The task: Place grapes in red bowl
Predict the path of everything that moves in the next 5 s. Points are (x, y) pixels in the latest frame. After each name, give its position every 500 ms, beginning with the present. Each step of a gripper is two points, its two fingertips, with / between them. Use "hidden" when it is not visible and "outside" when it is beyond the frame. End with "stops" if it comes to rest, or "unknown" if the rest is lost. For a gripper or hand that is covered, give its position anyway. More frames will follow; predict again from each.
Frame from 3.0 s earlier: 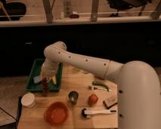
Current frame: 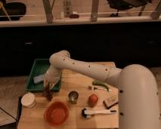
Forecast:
bunch of dark grapes: (48, 92) (48, 96) (48, 100) (50, 106) (52, 109) (54, 111) (56, 112) (57, 113) (57, 118) stops
robot's right gripper: (47, 89)/(46, 89) (47, 94)/(46, 94) (47, 98)/(46, 98) (49, 103)/(47, 102) (50, 106)/(49, 105) (53, 108)/(52, 107) (58, 112)/(49, 106) (64, 114)/(46, 104) (64, 114)/(45, 104) (64, 113)/(46, 103) (65, 112)/(46, 102)

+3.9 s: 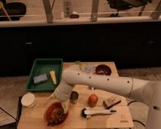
robot's right gripper: (64, 114)/(46, 104) (64, 113)/(45, 103) (65, 112)/(46, 102) (65, 110)/(47, 101) stops

